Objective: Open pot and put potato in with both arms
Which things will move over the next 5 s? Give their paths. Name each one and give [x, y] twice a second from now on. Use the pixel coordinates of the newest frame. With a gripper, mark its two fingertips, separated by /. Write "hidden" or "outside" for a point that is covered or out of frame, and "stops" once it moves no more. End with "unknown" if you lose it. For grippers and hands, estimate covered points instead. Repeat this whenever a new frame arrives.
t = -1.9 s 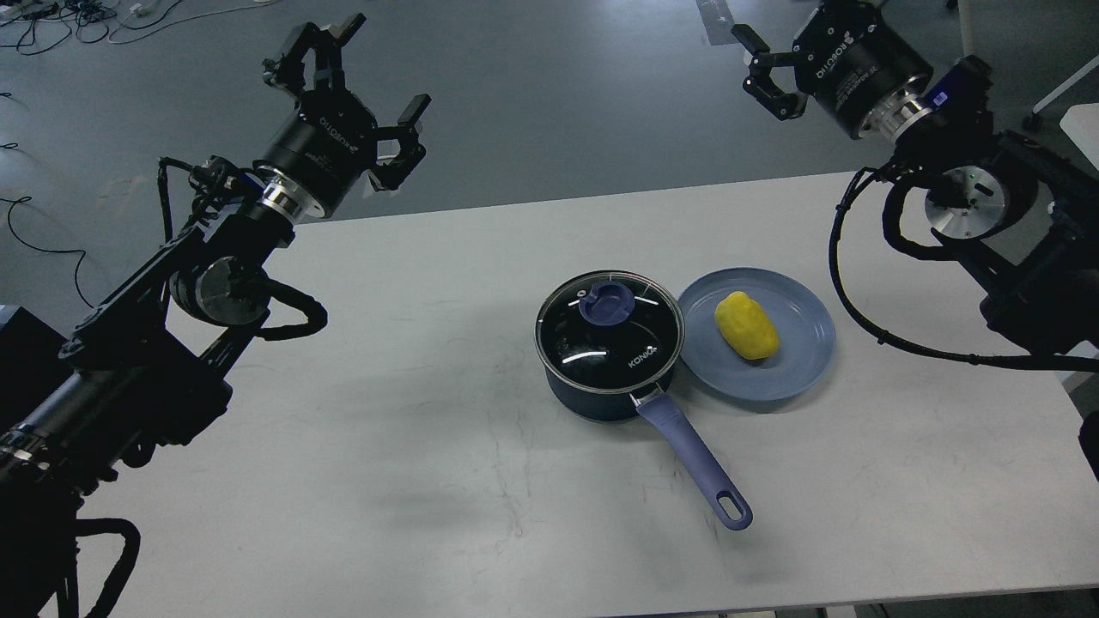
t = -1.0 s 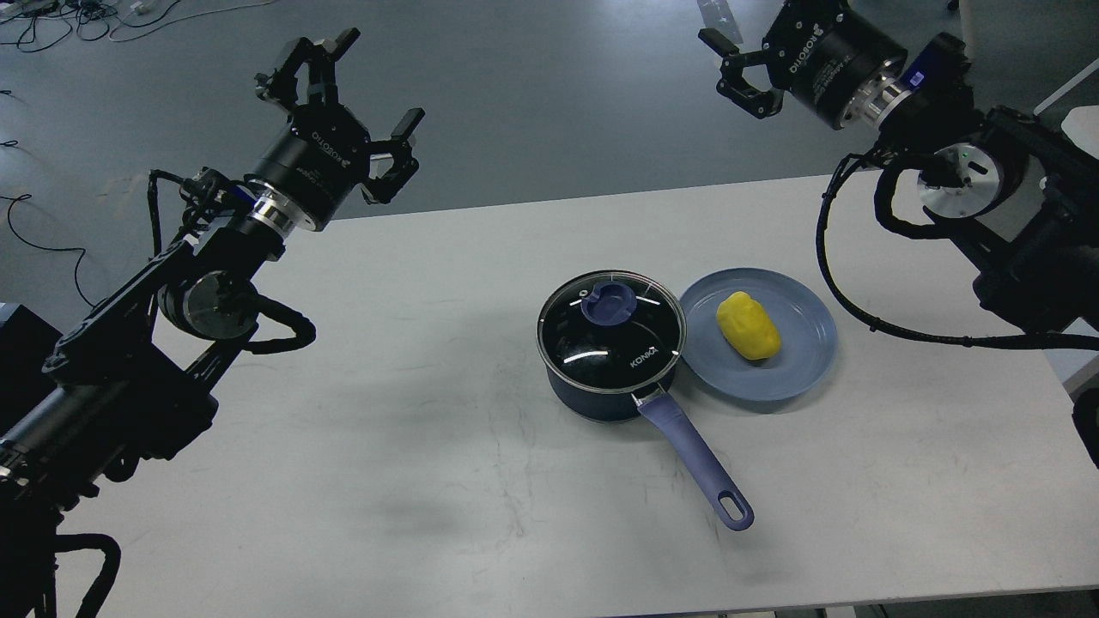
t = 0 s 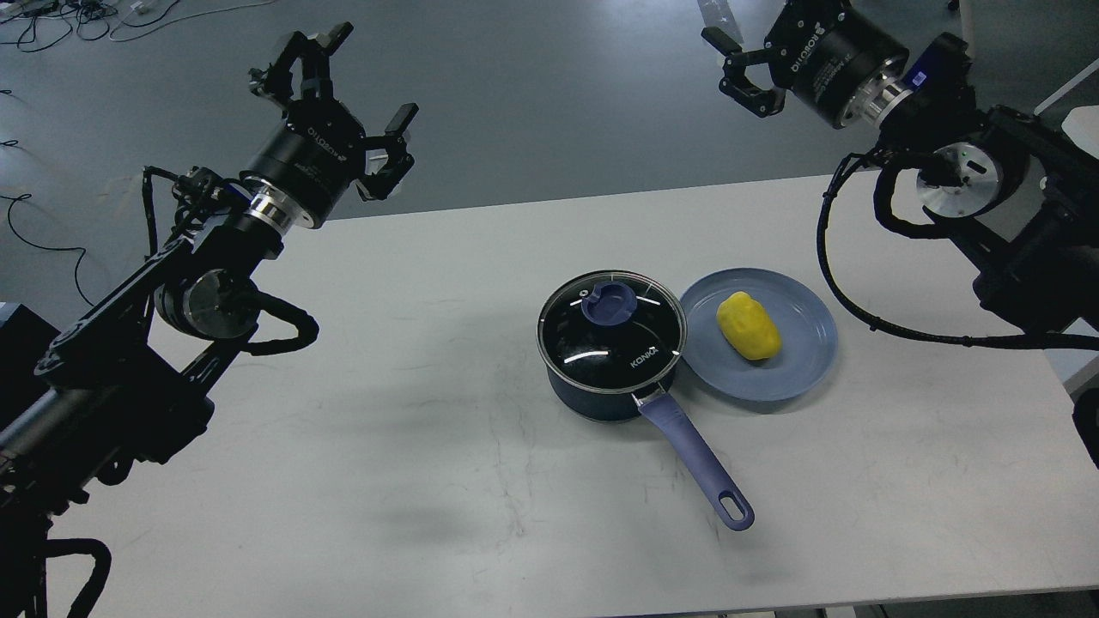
glass lid with blue knob: [610, 328] [610, 328] [610, 328] [610, 328] [610, 328] [610, 328] [612, 329] [621, 338] [618, 334] [594, 317] [489, 283]
robot's left gripper: [345, 25]/[409, 97] [490, 1]/[477, 43] [663, 261]/[615, 211] [644, 335]/[601, 284] [641, 333]/[598, 282] [642, 330]/[605, 287] [645, 332]/[609, 289] [654, 358]/[626, 317] [634, 340]/[614, 312] [638, 321]/[617, 294] [542, 259]/[519, 237]
robot's right gripper: outside/[702, 24] outside/[738, 15] outside/[848, 47] outside/[871, 60] stops

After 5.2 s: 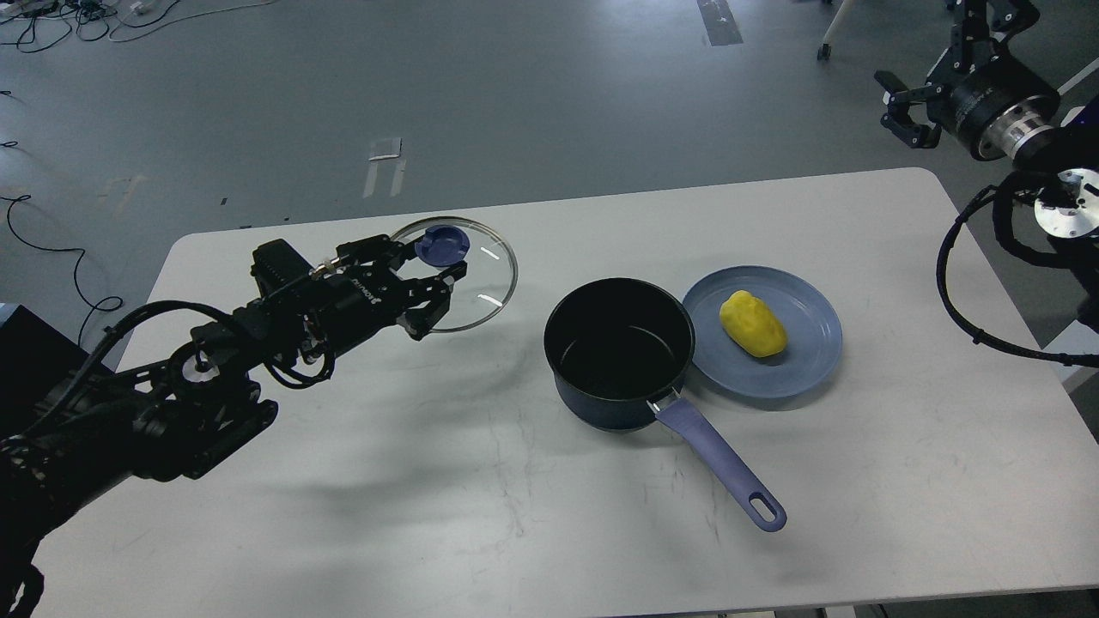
glass lid with blue knob: [452, 271] [397, 365] [393, 373] stops
yellow potato: [754, 324] [754, 324] [754, 324] [754, 324] [754, 324] [754, 324] [754, 324] [752, 321] [749, 291] [730, 223] [678, 271]
robot's left gripper: [473, 268]/[450, 247] [415, 364]/[389, 345] [415, 377]/[368, 348] [389, 159]/[341, 164] outside/[312, 60] [278, 28]/[314, 107] [284, 40]/[318, 117] [284, 37]/[318, 115] [286, 50]/[320, 126] [288, 53]/[321, 128] [270, 52]/[304, 127]
robot's right gripper: outside/[877, 66] outside/[866, 80] outside/[864, 81] outside/[836, 46] [735, 131]/[781, 146] [723, 277]/[770, 259] [731, 319]/[778, 299] [745, 349]/[761, 342] [759, 342]/[759, 342] [734, 251]/[734, 251] [601, 300]/[604, 297]

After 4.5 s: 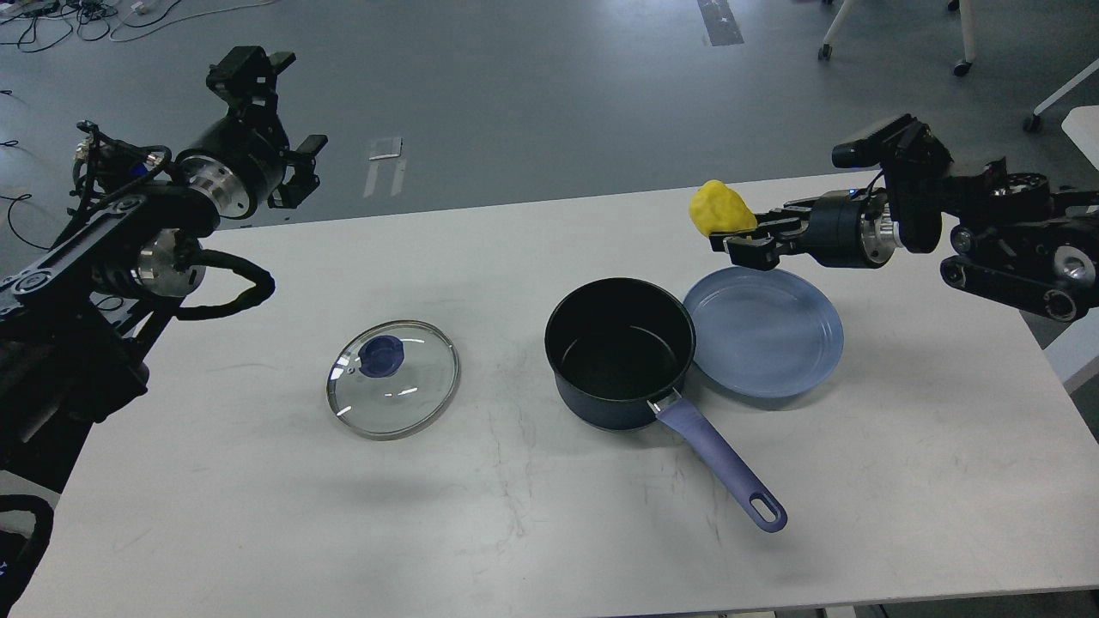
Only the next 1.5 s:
yellow potato: [723, 211] [674, 277] [624, 342] [601, 374]
robot's right gripper: [726, 242]/[726, 242] [600, 310]/[608, 301] [603, 333]/[644, 302] [615, 104]/[652, 146]

